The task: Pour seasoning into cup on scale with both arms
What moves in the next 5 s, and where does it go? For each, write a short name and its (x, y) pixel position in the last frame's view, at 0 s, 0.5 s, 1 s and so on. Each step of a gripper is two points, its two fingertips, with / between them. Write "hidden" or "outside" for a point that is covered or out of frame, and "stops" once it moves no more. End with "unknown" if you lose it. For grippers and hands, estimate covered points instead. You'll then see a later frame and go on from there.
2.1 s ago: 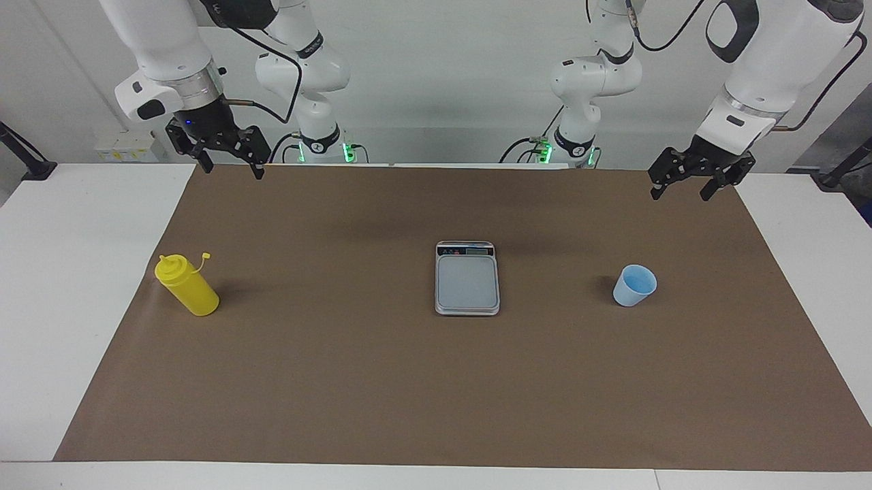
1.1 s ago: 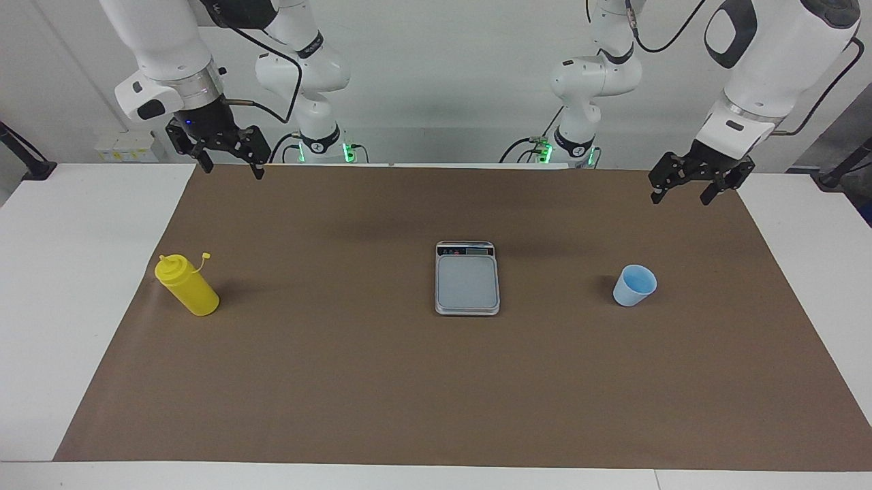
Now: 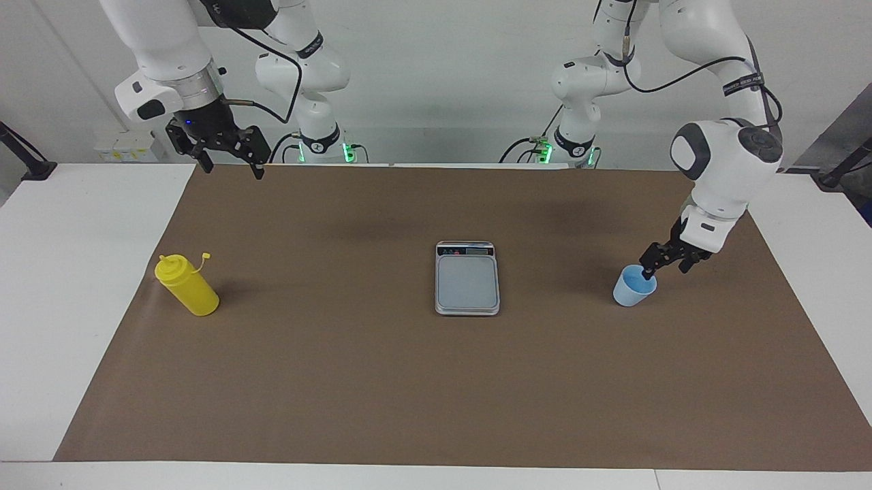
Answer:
light blue cup: (634, 286) (634, 286) (634, 286) (635, 282) (578, 275) (520, 267) (481, 265) (470, 266) stops
robot's left gripper: (653, 275)/(688, 268) (639, 285)/(671, 277) (636, 285)/(656, 279) (645, 283)/(646, 283) (621, 274)/(622, 274) (535, 263)/(537, 262) (495, 268)/(496, 268) (483, 268)/(485, 268) (481, 272)/(482, 272) (472, 273)/(487, 271) (508, 276)/(546, 269)

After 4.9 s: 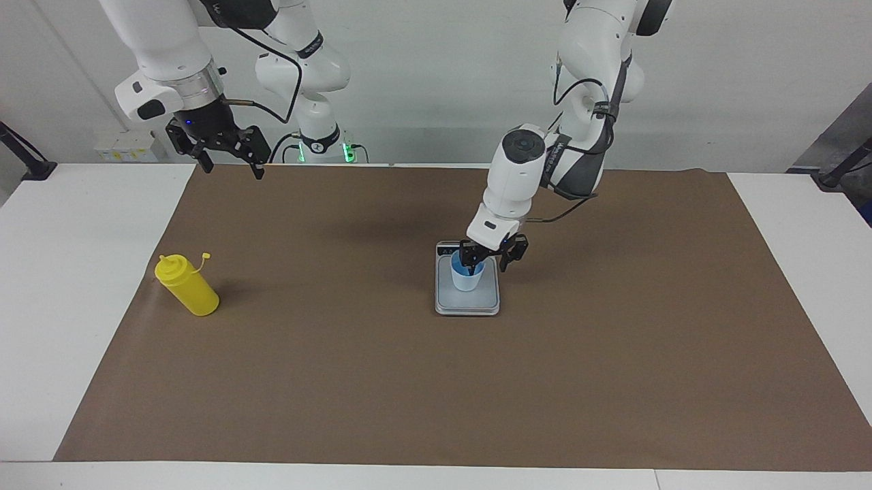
robot's left gripper: (491, 278)/(527, 272) (577, 252)/(621, 249) (636, 223)/(683, 223) (645, 203)/(693, 204) stops
robot's right gripper: (211, 169)/(258, 175) (210, 169)/(258, 175) (206, 169)/(254, 175) (169, 175)/(209, 185) (150, 193)/(176, 214) (113, 222)/(132, 249) (120, 252)/(135, 280) (143, 275)/(149, 305) (169, 271)/(171, 302) (184, 269)/(183, 301) (191, 275)/(184, 308)

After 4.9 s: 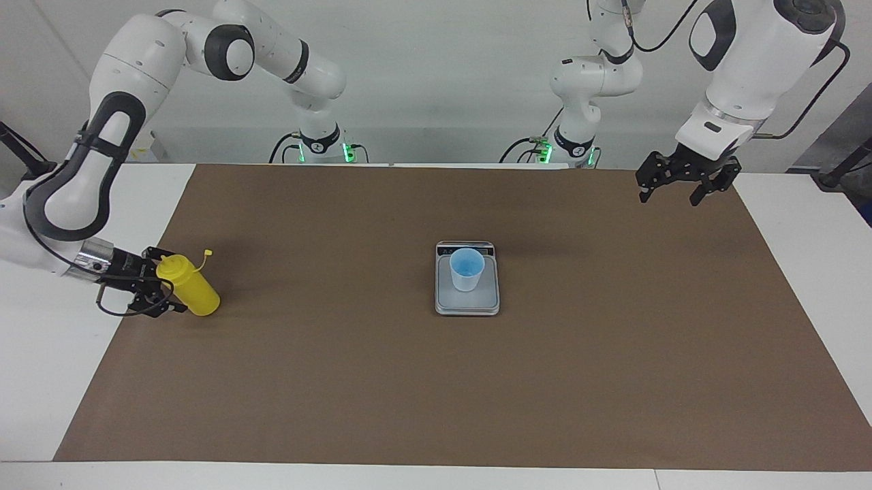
yellow squeeze bottle: (188, 284) (191, 287) (196, 290) (215, 298) (278, 311) (331, 317) (369, 313) (384, 312) (401, 320) (417, 312) (421, 311)
robot's right gripper: (190, 276)/(185, 308) (197, 281)/(191, 303) (201, 284)/(195, 303) (218, 293)/(208, 314) (274, 311)/(264, 331) (344, 315)/(338, 333) (380, 308)/(380, 323) (380, 310)/(384, 325) (395, 317)/(404, 329) (412, 307)/(425, 319) (416, 306)/(431, 317)

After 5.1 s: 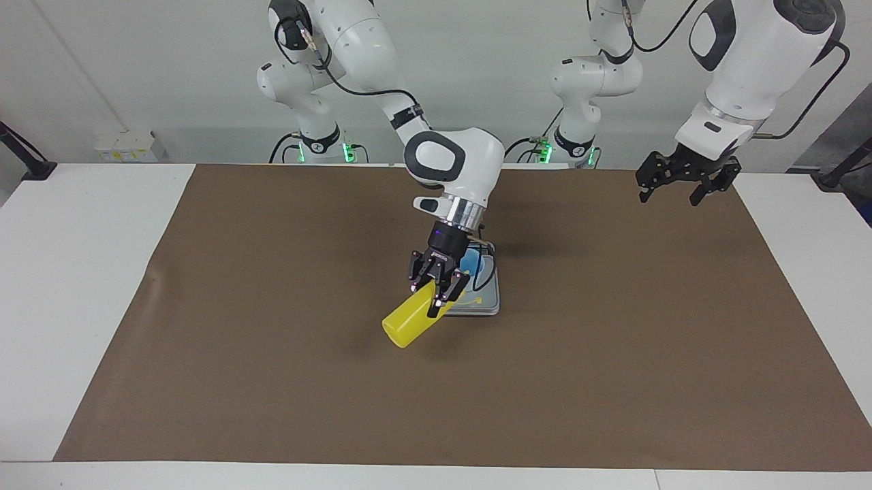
yellow squeeze bottle: (422, 310) (426, 306) (425, 305) (429, 301) (426, 299) (401, 291) (370, 287) (337, 288) (316, 278) (294, 267) (270, 258)
robot's right gripper: (414, 307)/(430, 317) (420, 304)/(439, 313) (423, 299)/(442, 307) (422, 298)/(442, 306) (420, 297)/(439, 304) (396, 284)/(407, 295) (365, 284)/(362, 300) (336, 286)/(329, 305) (313, 277)/(310, 296) (280, 254)/(284, 271) (251, 238)/(257, 252)

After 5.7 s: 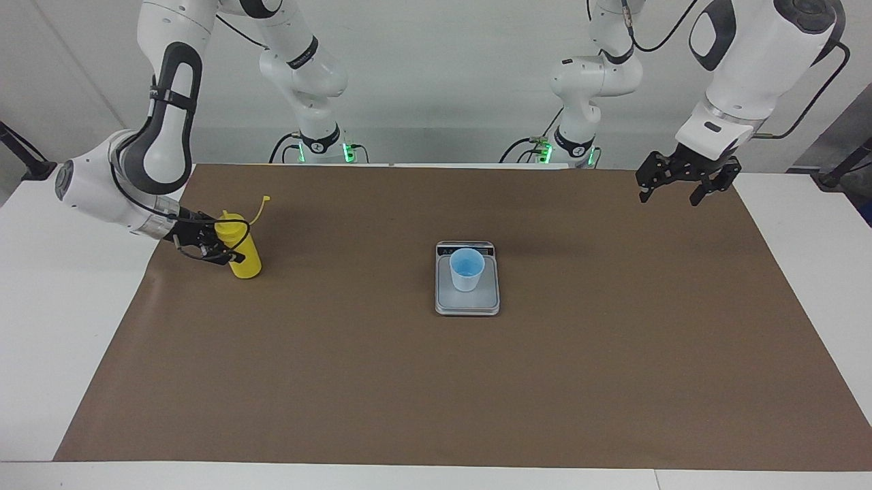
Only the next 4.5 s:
robot's right gripper: (237, 242)/(242, 258) (212, 236)/(220, 259) (184, 234)/(205, 250) (200, 222)/(236, 228) (217, 205)/(262, 209) (212, 205)/(258, 210) (209, 207)/(255, 211) (205, 195)/(249, 199) (192, 189)/(237, 197) (184, 187)/(229, 196)

